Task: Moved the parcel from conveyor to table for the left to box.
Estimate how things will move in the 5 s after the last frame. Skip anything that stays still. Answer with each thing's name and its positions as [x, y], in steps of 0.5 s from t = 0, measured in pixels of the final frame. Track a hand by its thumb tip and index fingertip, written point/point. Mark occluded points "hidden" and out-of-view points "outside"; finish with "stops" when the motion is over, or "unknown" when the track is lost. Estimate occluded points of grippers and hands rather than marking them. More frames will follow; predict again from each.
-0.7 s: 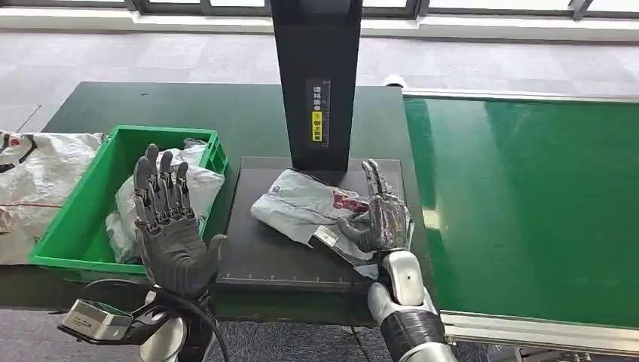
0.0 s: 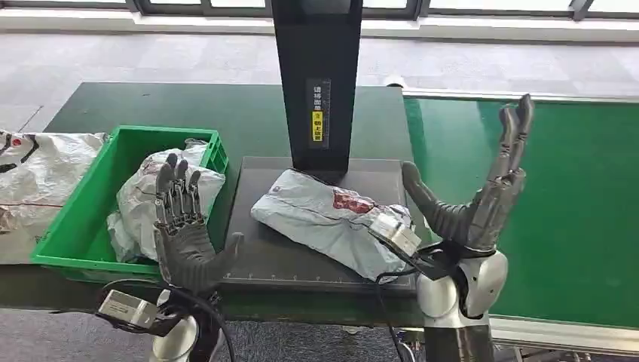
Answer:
grey plastic parcel with red print: [333, 222] [333, 222] [334, 223] [340, 229] [348, 237] [332, 219] [296, 146] [198, 103] [120, 145] [127, 178] [131, 178]
left robot hand: [238, 235]/[197, 173] [293, 221]/[257, 157] [330, 221]/[307, 169] [347, 235]/[336, 208] [356, 240]/[346, 234] [346, 225]/[336, 216] [304, 167]/[293, 151] [198, 144]/[177, 128] [136, 154]/[116, 144] [142, 176]/[125, 170] [149, 179]/[115, 162]
right robot hand: [407, 165]/[507, 108] [464, 190]/[601, 174] [472, 204]/[637, 191] [461, 206]/[637, 181] [465, 205]/[637, 183] [471, 201]/[637, 186] [479, 198]/[637, 192] [489, 197]/[637, 199] stops

